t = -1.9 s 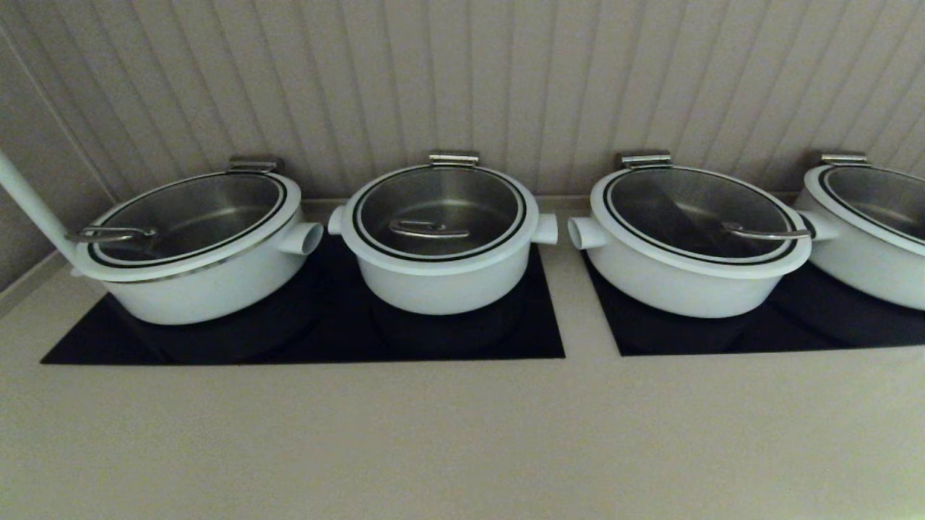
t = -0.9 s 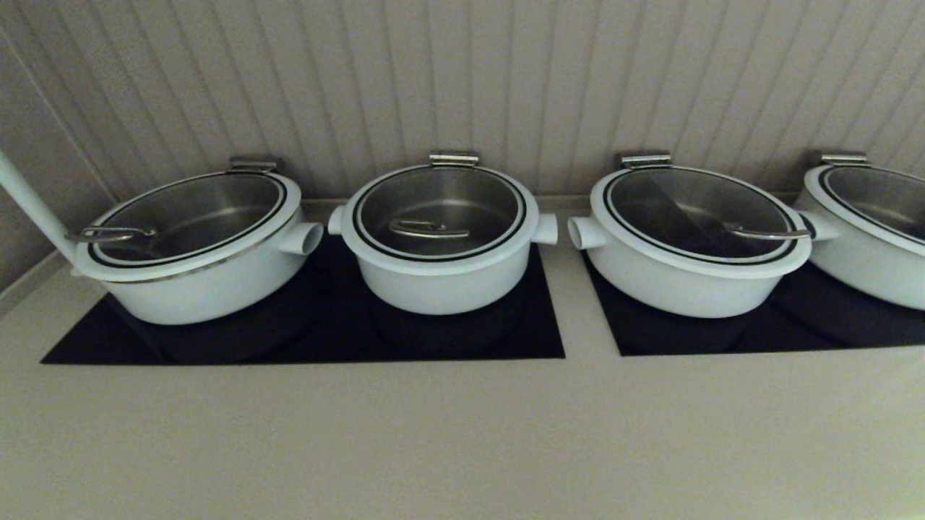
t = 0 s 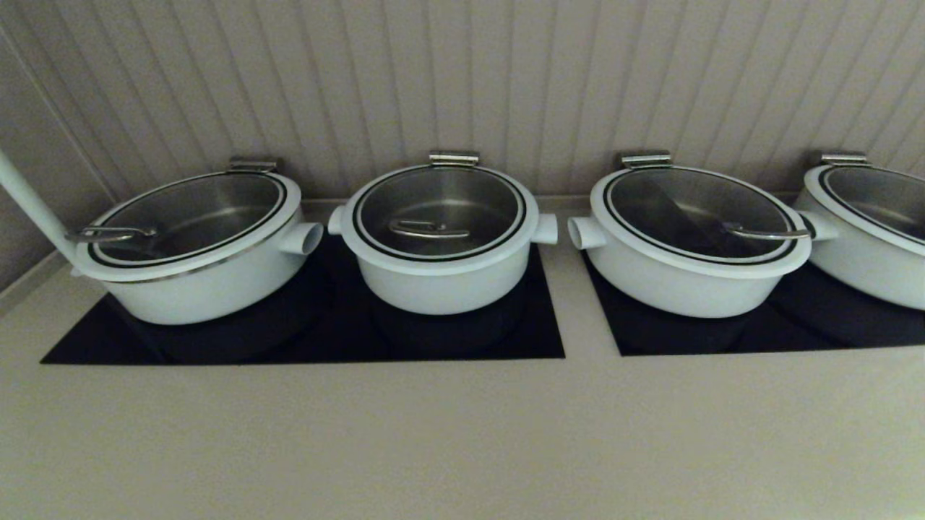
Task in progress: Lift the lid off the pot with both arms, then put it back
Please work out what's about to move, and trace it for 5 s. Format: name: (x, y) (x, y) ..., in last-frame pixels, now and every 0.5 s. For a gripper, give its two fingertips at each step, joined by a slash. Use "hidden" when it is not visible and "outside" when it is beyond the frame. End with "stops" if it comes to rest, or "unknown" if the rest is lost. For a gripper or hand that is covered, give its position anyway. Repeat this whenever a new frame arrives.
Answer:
robot's left gripper: outside outside (94, 384)/(95, 389) (263, 368)/(263, 372) (346, 365)/(346, 368) (392, 321)/(393, 322) (437, 260)/(439, 260) (452, 267)/(454, 267) (446, 259)/(448, 260) (430, 259)/(432, 260) (430, 247)/(432, 248)

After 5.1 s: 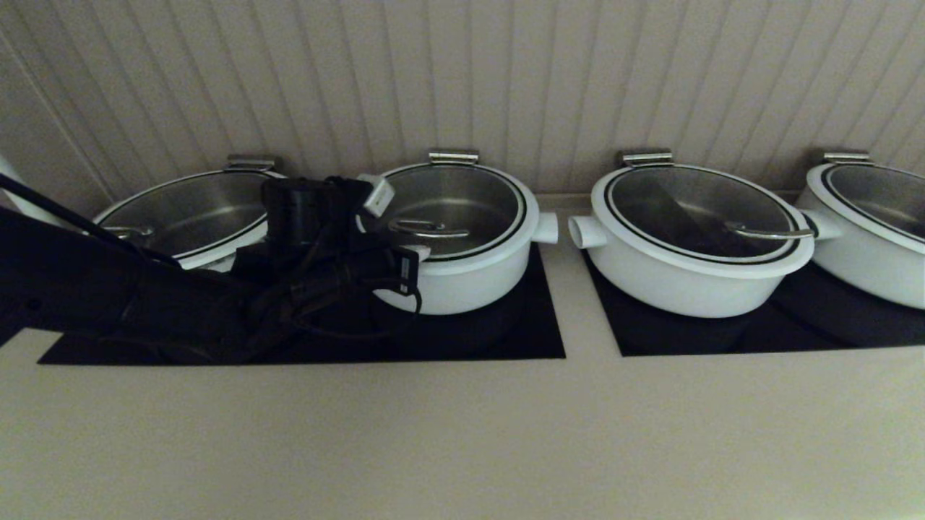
glass pot lid with white rim and metal handle: (439, 215) (439, 215) (439, 214) (439, 208) (439, 204) (439, 199) (439, 194) (439, 190) (439, 181) stops
robot's left gripper: (430, 247)/(432, 247) (425, 231)/(427, 231) (422, 226)/(424, 226) (423, 206)/(425, 207) (423, 198)/(425, 198) (423, 196)/(425, 196) (424, 178)/(426, 178) (424, 172)/(426, 172) (424, 157)/(426, 157) stops

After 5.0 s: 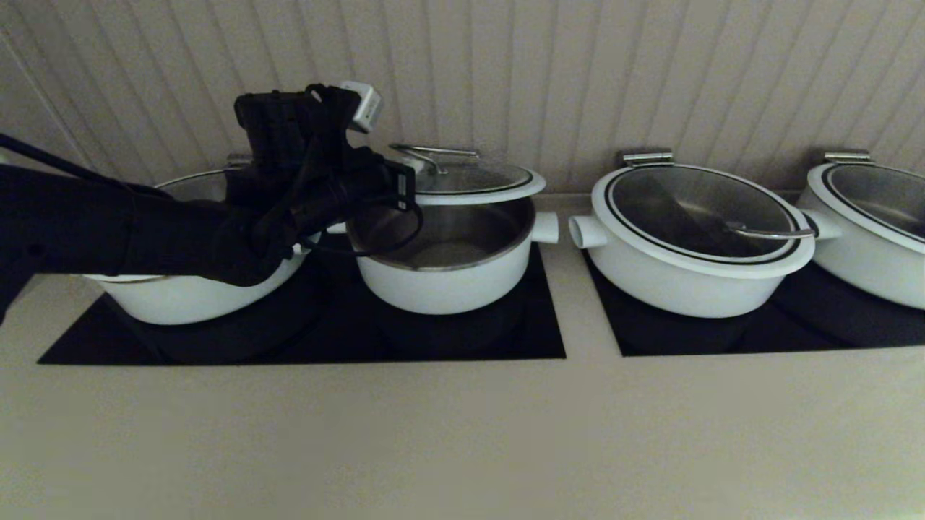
robot's right gripper: outside outside outside (860, 361)/(863, 360) (675, 317)/(676, 315) (586, 285)/(588, 283) (541, 238)/(543, 236) (511, 215)/(513, 214) (508, 203)/(509, 202) (498, 207)/(499, 206) (492, 185)/(494, 184)

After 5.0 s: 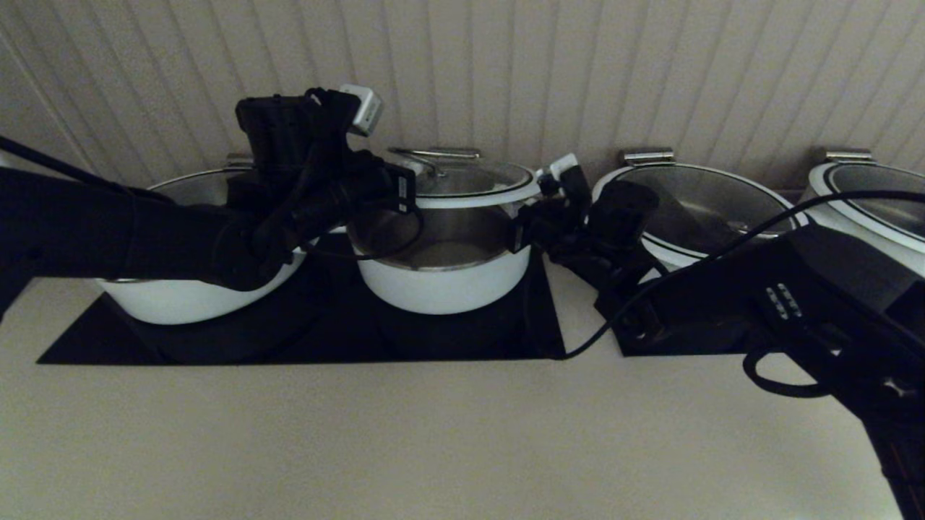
robot's left gripper: (423, 159)/(424, 160) (421, 168)/(422, 168) (406, 169)/(408, 169) (384, 161)/(387, 161) (363, 189)/(365, 189) (357, 215)/(358, 215) (378, 216)/(380, 216) (386, 210)/(388, 210) (391, 193)/(393, 193) (394, 187)/(396, 187) (397, 182)/(399, 182)

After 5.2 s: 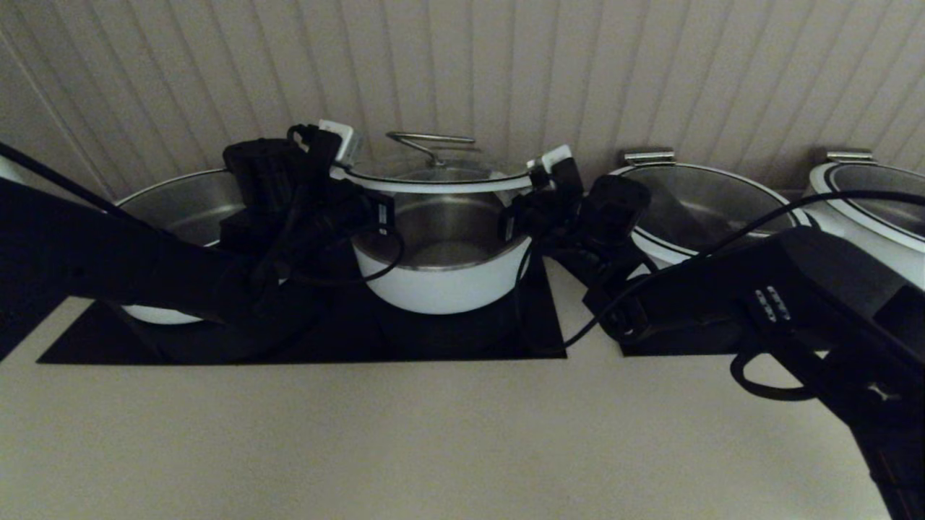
robot's right gripper: (487, 172)/(489, 171) (498, 202)/(501, 201) (548, 229)/(550, 227) (683, 251)/(686, 250) (814, 358)/(818, 357) (904, 481)/(908, 480) outside outside outside outside outside

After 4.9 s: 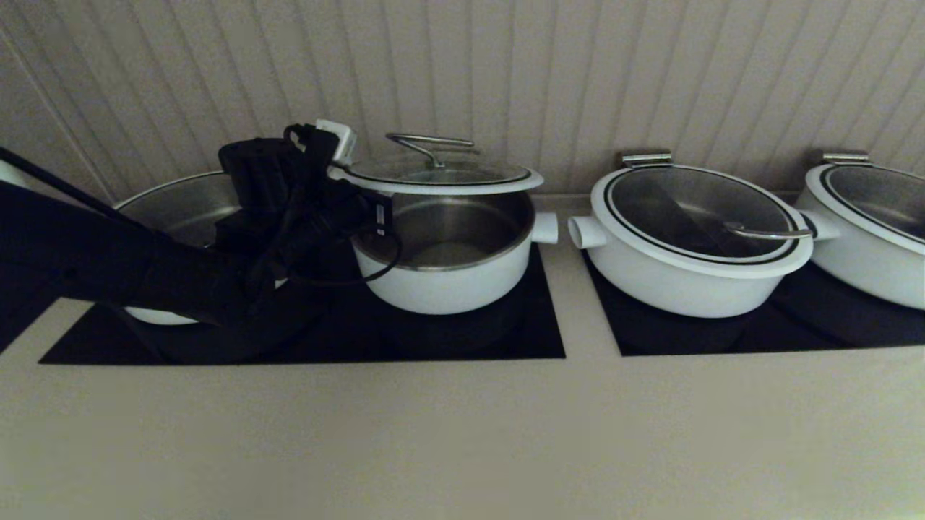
glass pot lid with white rim and metal handle: (435, 170) (434, 164) (433, 158) (433, 152) (433, 145) (434, 138) (437, 126) (438, 111) (438, 109) (438, 103) (439, 97)
robot's left gripper: (394, 177)/(396, 178) (392, 166)/(394, 166) (391, 160)/(393, 161) (388, 143)/(390, 143) (386, 136)/(388, 137) (384, 127)/(386, 127) (384, 104)/(386, 104) (380, 73)/(382, 73) (380, 66)/(382, 66) (383, 63)/(385, 64) (385, 56)/(387, 57)

